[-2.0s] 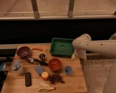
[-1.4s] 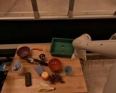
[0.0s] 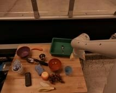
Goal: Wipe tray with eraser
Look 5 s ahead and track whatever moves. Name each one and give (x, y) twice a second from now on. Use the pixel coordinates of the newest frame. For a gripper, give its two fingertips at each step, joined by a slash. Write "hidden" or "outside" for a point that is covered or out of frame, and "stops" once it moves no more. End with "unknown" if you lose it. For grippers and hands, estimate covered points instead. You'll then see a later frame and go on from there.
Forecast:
robot's right gripper: (70, 59)/(82, 58) (70, 59)/(82, 58) (60, 59)/(71, 55) (45, 61)/(56, 55) (40, 63)/(50, 56) (37, 65)/(47, 57) (24, 70)/(33, 60) (22, 73)/(31, 63) (22, 74)/(31, 64) (23, 80)/(32, 70) (20, 84)/(30, 73)

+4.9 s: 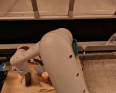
black eraser: (28, 79) (28, 79) (28, 79) (28, 79) (29, 77) (29, 75) (29, 72) (34, 66) (42, 58) (50, 51) (54, 48)
robot's right gripper: (21, 83)/(30, 73) (22, 85)/(31, 75) (24, 84)/(33, 75) (23, 85)/(33, 75) (26, 82)/(30, 78) (28, 79)/(29, 79) (30, 74)/(30, 74) (34, 65)/(35, 65) (44, 56)/(44, 56) (51, 50)/(52, 50) (53, 51)/(53, 50)

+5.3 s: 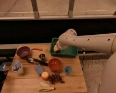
black eraser: (57, 47) (60, 47) (63, 46) (65, 46) (66, 45) (67, 45) (68, 45) (69, 47) (69, 48) (67, 48) (65, 48)
robot's right gripper: (57, 49)/(57, 49) (60, 48)/(61, 48) (63, 48)/(63, 48) (63, 48)/(63, 48) (66, 47)/(66, 47) (67, 47)/(68, 47) (67, 47)/(68, 47) (69, 50)/(69, 50) (69, 51)/(69, 51) (68, 50)/(68, 50) (65, 49)/(65, 49)

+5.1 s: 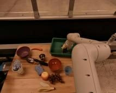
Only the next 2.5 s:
black eraser: (64, 48) (65, 48) (67, 47) (67, 46) (67, 47) (67, 48)
robot's right gripper: (64, 49)/(65, 49) (65, 51)/(65, 51) (67, 50)/(68, 50) (67, 47)/(68, 47) (65, 49)/(66, 49) (67, 51)/(68, 51)

